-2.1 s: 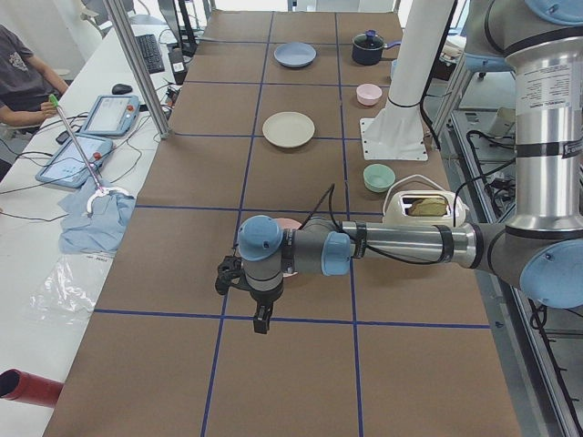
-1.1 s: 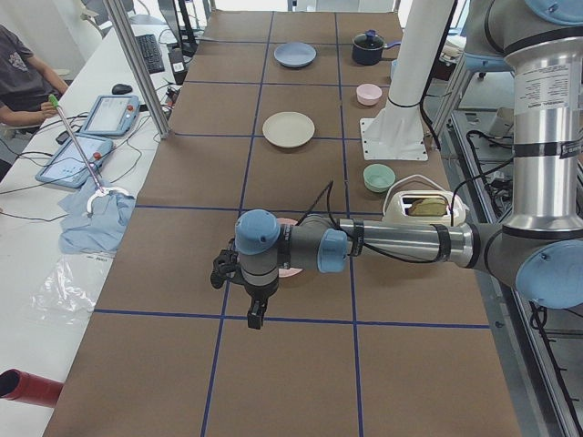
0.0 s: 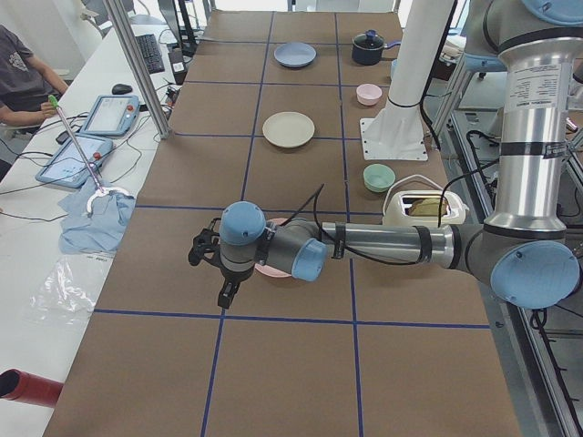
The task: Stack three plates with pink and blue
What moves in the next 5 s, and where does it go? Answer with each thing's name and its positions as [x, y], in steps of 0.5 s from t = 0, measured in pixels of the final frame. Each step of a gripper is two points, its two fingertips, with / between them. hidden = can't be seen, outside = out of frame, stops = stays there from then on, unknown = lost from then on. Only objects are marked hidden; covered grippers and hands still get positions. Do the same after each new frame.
pink plate: [281, 247] [281, 247] [281, 247] [280, 247] [288, 246] [292, 242] [287, 228] [279, 191] [270, 155] [270, 146] [271, 139]
robot's left gripper: [228, 301]/[242, 271] [254, 303]/[260, 273] [281, 288]/[283, 260] [291, 284]/[292, 262] [293, 281]/[293, 272] [292, 272]/[292, 270] [284, 257]/[284, 256] [272, 216]/[272, 215] [273, 181]/[273, 180] [278, 161]/[278, 160] [279, 159]/[278, 157]
robot's right gripper: [295, 5]/outside [292, 4]/outside [291, 4]/outside [290, 4]/outside [289, 3]/outside [288, 3]/outside [287, 8]/[288, 1] [287, 23]/[287, 16] [289, 37]/[288, 30] [294, 44]/[293, 37] [295, 46]/[295, 41]

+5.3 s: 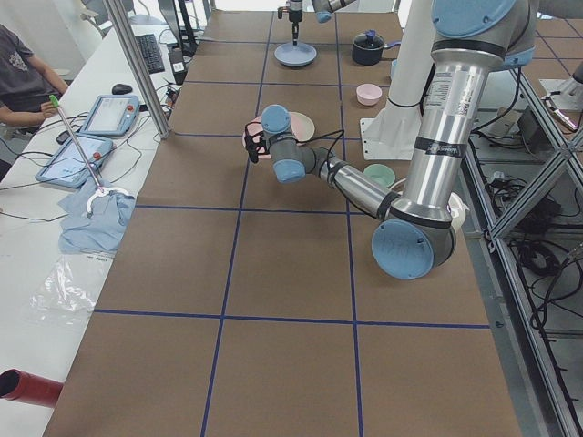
pink plate: [271, 136] [280, 129] [287, 126] [289, 127] [289, 127] [289, 127] [289, 127] [289, 127] [289, 127] hidden hidden
blue plate: [295, 55] [295, 51] [294, 46] [292, 41] [291, 40] [281, 44] [277, 58] [281, 89] [283, 109] [286, 116] [288, 123]
robot's left gripper: [280, 159]/[280, 157] [284, 151]/[284, 150] [297, 140]/[296, 139] [299, 141]/[299, 140] [300, 141]/[297, 134] [293, 145]/[286, 126] [276, 149]/[273, 129] [263, 160]/[262, 139] [258, 170]/[258, 149] stops
robot's right gripper: [296, 46]/[296, 45] [297, 46]/[297, 45] [294, 37]/[294, 37] [292, 34]/[292, 34] [291, 33]/[291, 33] [284, 30]/[284, 30] [278, 54]/[278, 54] [280, 83]/[281, 83] [289, 101]/[289, 100] [294, 106]/[294, 106] [291, 105]/[293, 102]

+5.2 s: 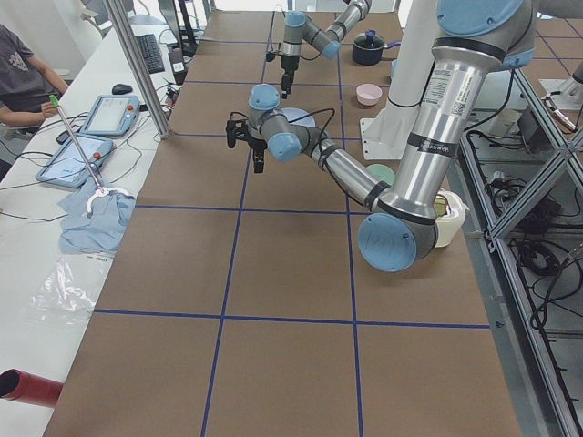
robot's left gripper: [257, 172]/[257, 150] [238, 189]/[242, 168] [206, 234]/[220, 211] [205, 299]/[226, 273] [215, 335]/[236, 308] [233, 334]/[248, 303] [242, 322]/[253, 290] stops
robot's right gripper: [286, 101]/[289, 97] [271, 73]/[273, 65] [273, 40]/[271, 31] [283, 19]/[279, 11] [292, 16]/[289, 8] [293, 12]/[291, 4] [292, 12]/[292, 4] [292, 9]/[293, 1] [291, 4]/outside stops

